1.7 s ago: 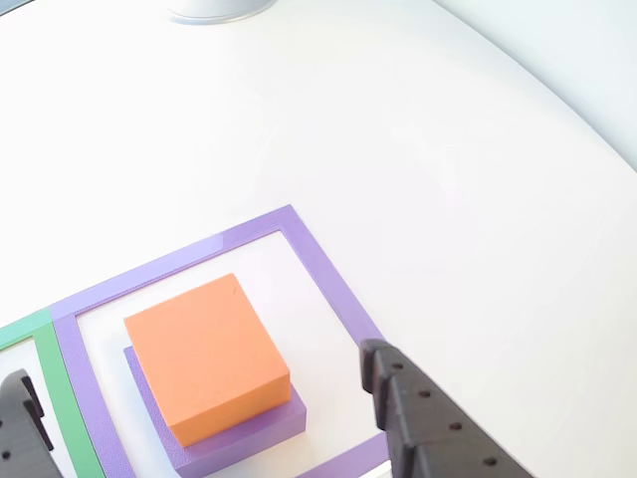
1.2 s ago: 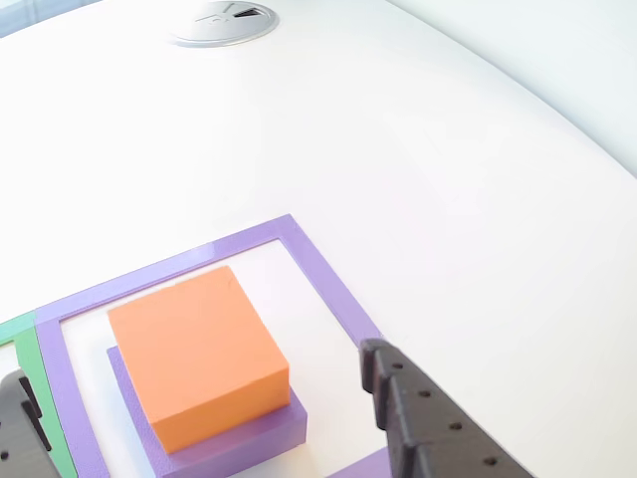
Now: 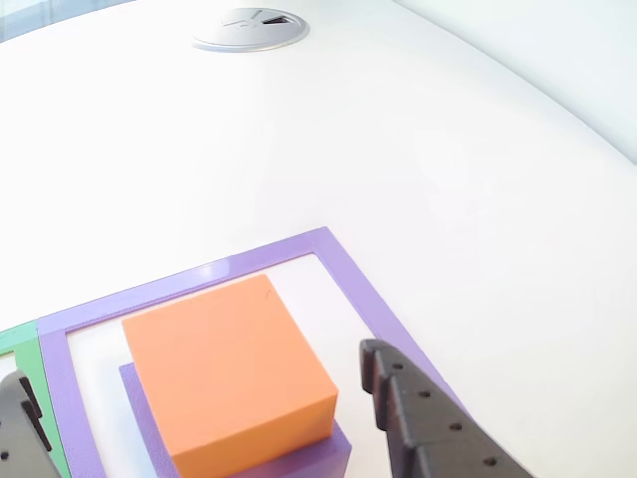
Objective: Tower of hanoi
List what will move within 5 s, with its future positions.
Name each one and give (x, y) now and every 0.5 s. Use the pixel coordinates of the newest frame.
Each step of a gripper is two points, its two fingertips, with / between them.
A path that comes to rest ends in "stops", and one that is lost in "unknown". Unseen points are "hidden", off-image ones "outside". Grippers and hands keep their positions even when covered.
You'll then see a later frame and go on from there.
orange block: (231, 380) (248, 368) (266, 355) (273, 351) stops
small blue cube: hidden hidden hidden hidden hidden (85, 312) (98, 308) (49, 361) (0, 378) hidden hidden
green block: hidden hidden hidden hidden hidden (92, 325) (104, 322) (59, 380) (10, 403) hidden hidden
black two-finger gripper: (20, 372)/(370, 343) (84, 361)/(370, 343) (148, 349)/(370, 343) (173, 345)/(370, 343) (173, 345)/(370, 343) (173, 345)/(370, 343) (173, 345)/(370, 343) (173, 345)/(370, 343) (173, 345)/(370, 343) (173, 345)/(370, 343) (161, 346)/(370, 343)

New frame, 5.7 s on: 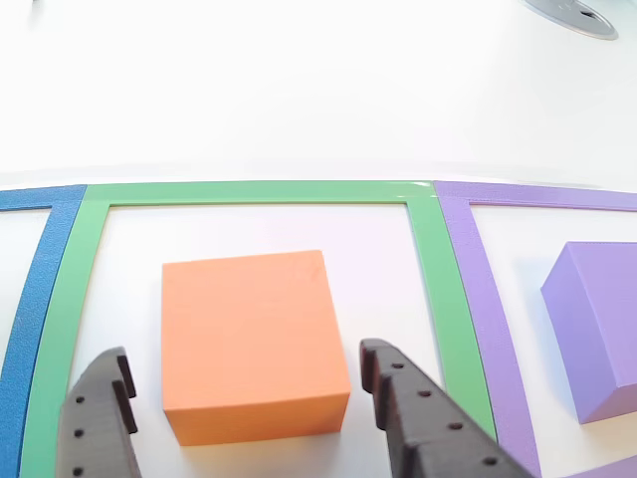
orange block: (254, 349) (262, 334) (270, 319) (286, 310) (331, 326) (376, 343) (422, 376) (474, 476) (505, 476) (535, 476) (595, 472)
small blue cube: hidden hidden hidden (91, 291) (130, 289) (168, 288) (201, 306) (208, 402) (204, 395) (195, 372) (254, 378)
green block: hidden hidden hidden (99, 305) (135, 306) (171, 308) (201, 329) (208, 428) (204, 428) (196, 417) (249, 420)
black two-finger gripper: (119, 350)/(369, 343) (184, 348)/(369, 343) (250, 347)/(369, 343) (283, 348)/(369, 343) (192, 356)/(369, 343) (102, 364)/(369, 343) (26, 371)/(369, 343) (13, 375)/(369, 343) stops

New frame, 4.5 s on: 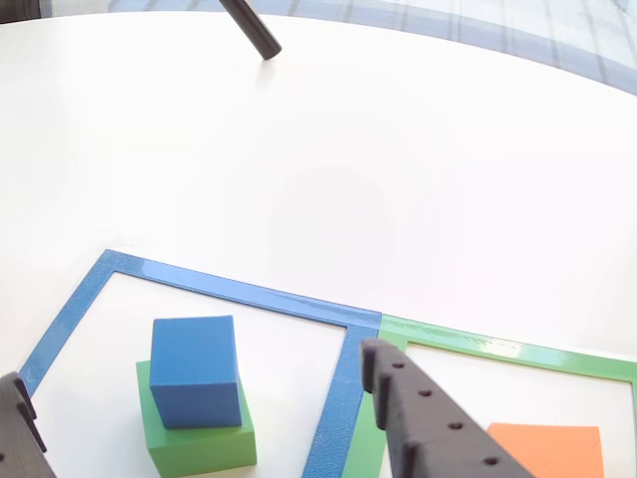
orange block: (535, 476) (595, 472) (607, 473) (612, 472) (617, 470) hidden hidden hidden hidden (228, 241) (132, 302)
small blue cube: (195, 372) (254, 378) (264, 379) (276, 375) (298, 369) (308, 368) (311, 367) stops
green block: (196, 417) (249, 420) (257, 423) (268, 420) (286, 414) (284, 426) (270, 446) (243, 442) (162, 335) (79, 260) (4, 304)
black two-finger gripper: (13, 375)/(369, 343) (13, 375)/(369, 343) (13, 375)/(369, 343) (52, 364)/(369, 343) (137, 349)/(369, 343) (196, 344)/(370, 343) (228, 344)/(371, 343) (253, 344)/(372, 343) stops

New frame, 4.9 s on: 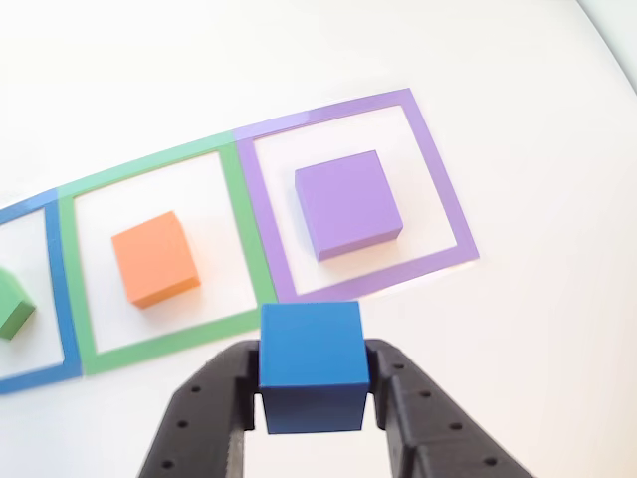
orange block: (156, 260) (35, 470) (21, 468) (7, 467) (1, 468) (3, 470) (34, 473) (190, 323) (369, 161) (460, 72) (481, 217)
small blue cube: (314, 366) (314, 366) (314, 366) (314, 366) (311, 369) (311, 392) (305, 426) (413, 289) (560, 190) (631, 145) hidden
green block: (4, 304) hidden hidden hidden hidden hidden hidden (49, 299) (183, 130) (275, 10) (251, 137)
black two-finger gripper: (253, 344)/(372, 343) (253, 344)/(372, 343) (253, 344)/(372, 343) (253, 344)/(372, 343) (244, 344)/(371, 343) (204, 344)/(369, 343) (270, 345)/(369, 343) (299, 346)/(369, 343) (302, 347)/(369, 343) (268, 345)/(369, 343) (101, 357)/(369, 343)

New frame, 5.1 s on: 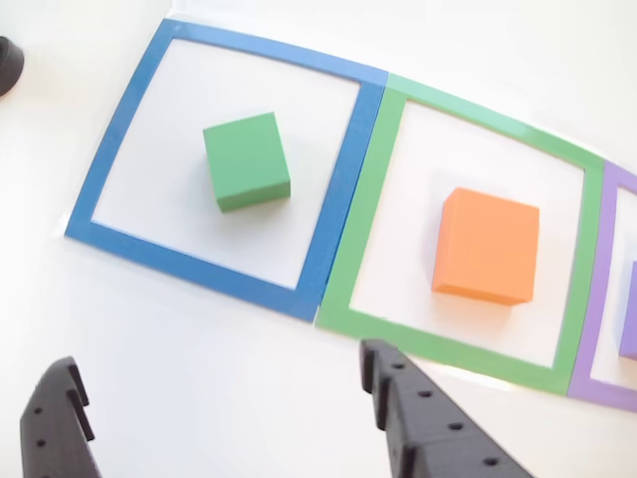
orange block: (486, 246) (525, 310) (564, 375) (595, 427) (610, 449) (617, 450) (622, 447) (624, 440) (617, 443) (592, 476) hidden
green block: (247, 162) (235, 221) (222, 279) (225, 333) (250, 363) (270, 364) (283, 358) (290, 343) stops
black two-finger gripper: (68, 360)/(369, 343) (65, 360)/(369, 343) (62, 361)/(369, 343) (60, 361)/(369, 343) (74, 358)/(369, 343) (129, 350)/(369, 343) (186, 344)/(370, 343) (208, 344)/(372, 343) stops

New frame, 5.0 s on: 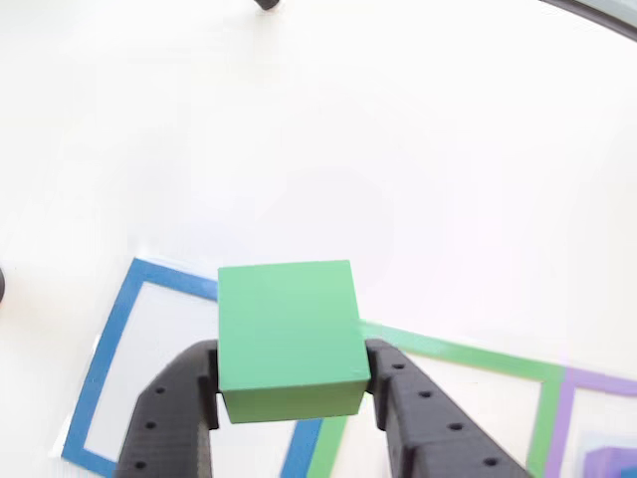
orange block: hidden hidden (249, 255) (259, 339) (279, 424) (278, 419) (281, 390) (282, 371) (285, 362) (285, 382) (287, 450)
small blue cube: (631, 475) (565, 375) (498, 274) (530, 310) (604, 391) (621, 379) (627, 339) (632, 320) (634, 312) (631, 332) (617, 400)
green block: (292, 341) (292, 341) (292, 341) (292, 341) (292, 341) (292, 341) (292, 341) (292, 341) (292, 342) (291, 364) (288, 438)
black two-finger gripper: (212, 344)/(372, 343) (212, 344)/(372, 343) (212, 344)/(372, 343) (212, 344)/(372, 343) (212, 344)/(372, 343) (212, 344)/(372, 343) (212, 344)/(372, 343) (212, 344)/(372, 343) (204, 344)/(372, 343) (170, 345)/(370, 343) (151, 346)/(369, 343)

